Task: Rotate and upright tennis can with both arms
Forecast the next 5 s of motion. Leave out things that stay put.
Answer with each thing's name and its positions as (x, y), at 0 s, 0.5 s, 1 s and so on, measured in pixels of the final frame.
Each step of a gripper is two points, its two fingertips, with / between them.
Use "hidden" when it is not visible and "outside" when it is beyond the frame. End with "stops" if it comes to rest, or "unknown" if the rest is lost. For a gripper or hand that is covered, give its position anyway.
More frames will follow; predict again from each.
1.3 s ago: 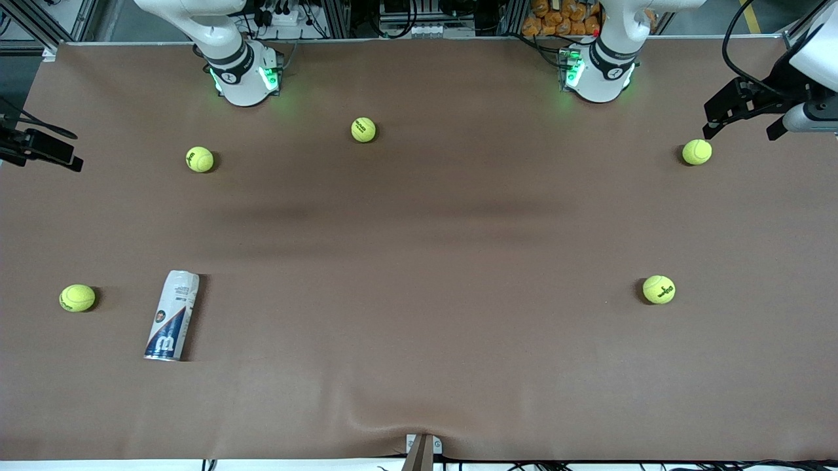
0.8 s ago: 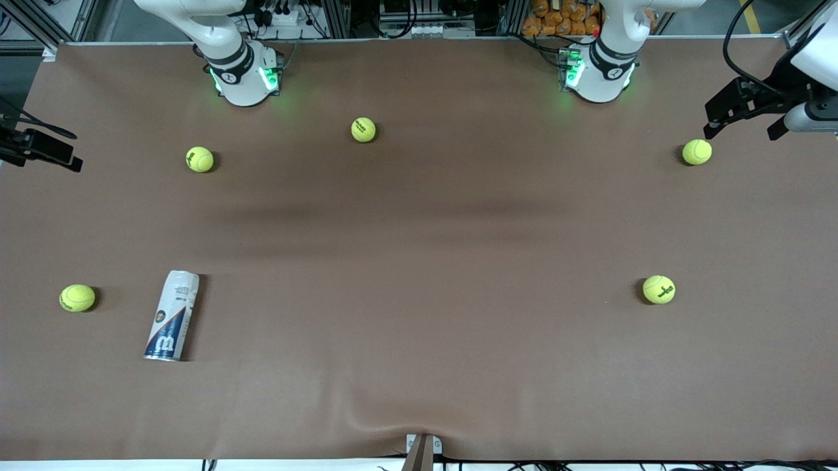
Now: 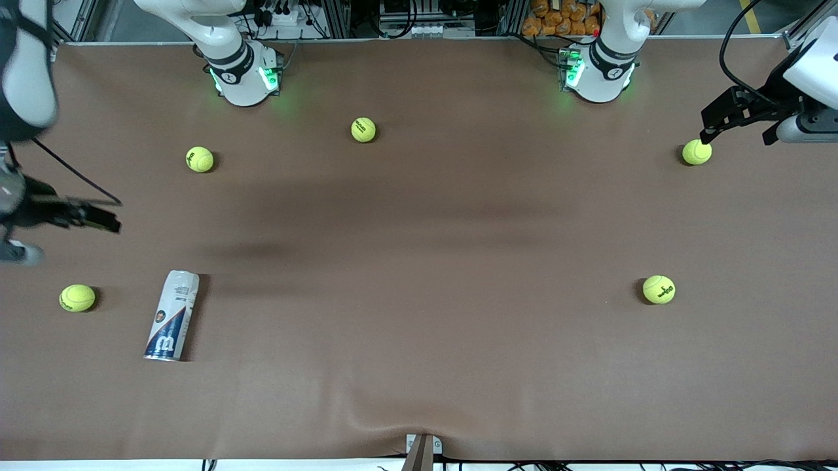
white and blue tennis can: (172, 315) (172, 315) (172, 315) (174, 315) (175, 317) (184, 316) (249, 300) (315, 284) (378, 268) (404, 255) (416, 257)
robot's left gripper: (704, 141)/(762, 140) (702, 144)/(759, 144) (701, 145)/(759, 144) (701, 145)/(758, 145) (700, 145)/(757, 145) (699, 147)/(756, 147) (699, 147)/(756, 147) (698, 148)/(754, 148) (696, 150)/(752, 151) (685, 158)/(740, 159) (645, 175)/(693, 179)
robot's right gripper: (71, 224)/(117, 228) (119, 273)/(159, 277) (145, 302)/(182, 303) (158, 303)/(193, 304) (163, 306)/(195, 306) (168, 313)/(189, 308) (212, 333)/(229, 317) (305, 315)/(315, 290) (369, 284)/(368, 261) (398, 268)/(397, 247) (408, 271)/(408, 250)

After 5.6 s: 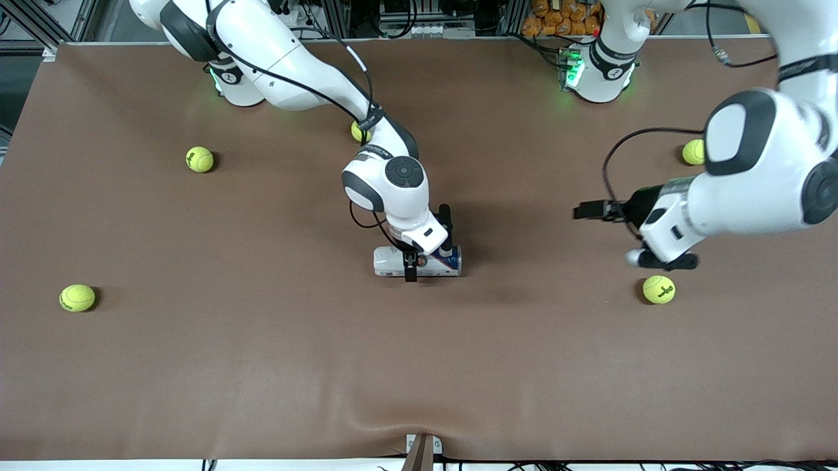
white and blue tennis can: (418, 260) (418, 260) (418, 260) (418, 260) (418, 260) (417, 261) (413, 264) (415, 256) (418, 238) (424, 227) (421, 218)
robot's left gripper: (574, 215)/(611, 217) (510, 249)/(537, 246) (472, 262)/(491, 251) (465, 267)/(476, 261) (458, 267)/(466, 262) (448, 262)/(452, 259) (442, 272)/(443, 271) (439, 265)/(440, 264) (425, 242)/(427, 241) (418, 225)/(420, 224) (409, 212)/(412, 212)
robot's right gripper: (411, 279)/(411, 249) (411, 276)/(410, 244) (398, 272)/(403, 238) (302, 315)/(325, 280) (156, 300)/(201, 275) (94, 245)/(144, 233) (47, 198)/(100, 190) (39, 170)/(92, 168) (34, 158)/(87, 161) (24, 156)/(78, 160) (29, 162)/(83, 166)

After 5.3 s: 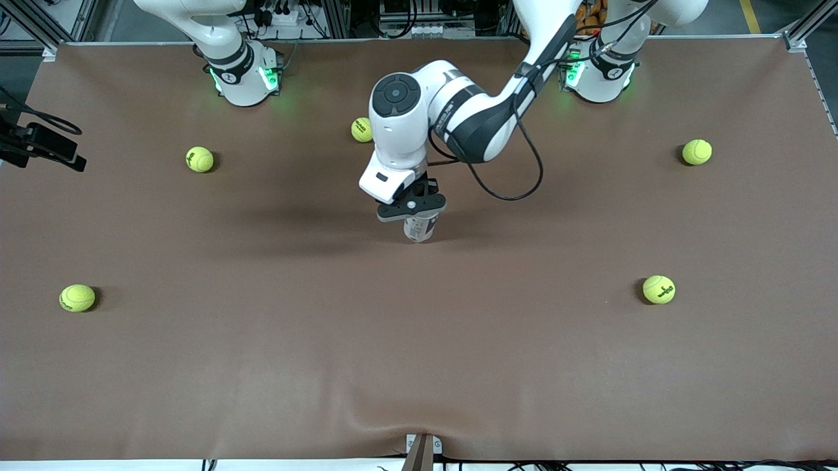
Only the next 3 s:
robot's left gripper: (405, 209)/(407, 209) (392, 212)/(406, 210) (373, 205)/(417, 200) (467, 209)/(514, 194) (606, 205)/(657, 186) (688, 181)/(742, 166) (711, 165)/(767, 155)

